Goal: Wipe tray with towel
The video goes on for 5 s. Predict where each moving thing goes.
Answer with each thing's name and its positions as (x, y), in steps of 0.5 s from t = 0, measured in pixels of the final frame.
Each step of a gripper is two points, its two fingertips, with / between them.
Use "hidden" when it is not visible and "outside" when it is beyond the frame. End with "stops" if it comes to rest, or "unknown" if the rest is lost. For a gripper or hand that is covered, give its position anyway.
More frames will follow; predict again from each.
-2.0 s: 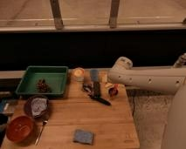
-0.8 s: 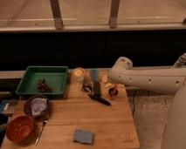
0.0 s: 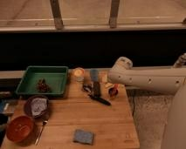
robot's right gripper: (103, 81)/(119, 80) (101, 80)/(117, 79) (82, 83)/(98, 78) (70, 86)/(86, 80) (70, 86)/(85, 80) (57, 95)/(71, 84) (37, 111)/(51, 95) (5, 122)/(20, 102) outside/(14, 102) (14, 120)/(30, 103) (20, 119)/(36, 103)

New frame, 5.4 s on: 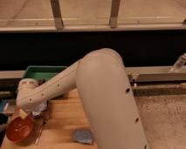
light grey towel: (39, 106) (39, 106) (39, 107) (39, 108) (39, 109) (37, 109) (37, 109) (36, 108) (37, 104) (40, 100) (42, 96)
robot's right gripper: (21, 119)/(37, 103) (27, 114)/(42, 100) (27, 112)/(42, 99) (27, 112)/(41, 99) (29, 113)/(42, 101) (33, 109)/(37, 105) (34, 108)/(35, 107) (32, 105)/(33, 104) (31, 99)/(32, 98) (38, 89)/(39, 88) (37, 89)/(39, 88)

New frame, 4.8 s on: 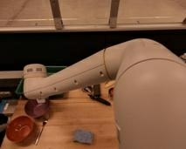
light grey towel: (41, 97) (43, 94) (48, 89) (53, 83) (57, 78) (56, 80) (57, 79) (57, 78) (57, 81) (56, 83) (57, 83)
robot's right gripper: (38, 89)/(39, 88) (40, 88)/(41, 87) (49, 75)/(50, 75) (53, 69)/(54, 68) (53, 72)/(54, 71) (53, 73)/(53, 73) (54, 73)/(55, 73) (51, 70)/(52, 69) (49, 73)/(50, 72) (54, 78)/(55, 77) (54, 78)/(55, 77)

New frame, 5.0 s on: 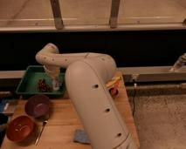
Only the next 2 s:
light grey towel: (57, 83) (60, 81) (60, 78) (59, 72) (55, 74)
robot's right gripper: (54, 78)/(55, 77) (57, 74)/(57, 74) (57, 74)/(58, 73) (58, 67)/(59, 66) (52, 69)/(53, 68)

